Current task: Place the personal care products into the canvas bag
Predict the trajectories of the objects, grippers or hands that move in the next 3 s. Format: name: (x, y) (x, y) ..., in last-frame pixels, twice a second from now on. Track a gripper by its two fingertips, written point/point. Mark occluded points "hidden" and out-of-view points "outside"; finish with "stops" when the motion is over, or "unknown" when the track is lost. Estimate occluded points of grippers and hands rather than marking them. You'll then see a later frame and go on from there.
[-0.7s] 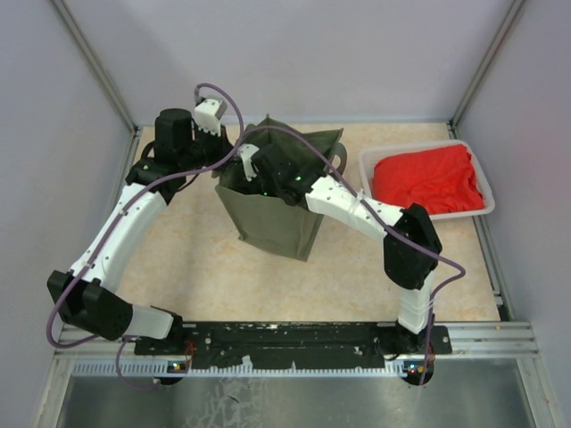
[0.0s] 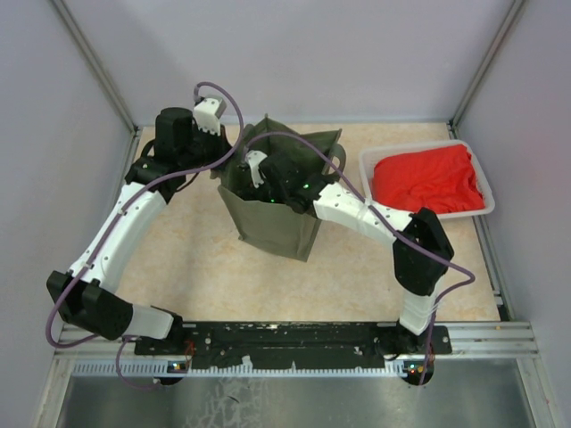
robot's left gripper: (235, 152)/(235, 152) (234, 152)/(234, 152) (235, 151)/(235, 151) (232, 147)/(239, 149) (218, 131)/(248, 139) (171, 119)/(205, 122) (161, 147)/(187, 141)
robot's right gripper: (252, 217)/(269, 203) (264, 227)/(280, 214) (269, 224)/(292, 205) (290, 169)/(325, 150) (341, 169)/(379, 160) (395, 159)/(432, 161) (395, 183)/(427, 189)

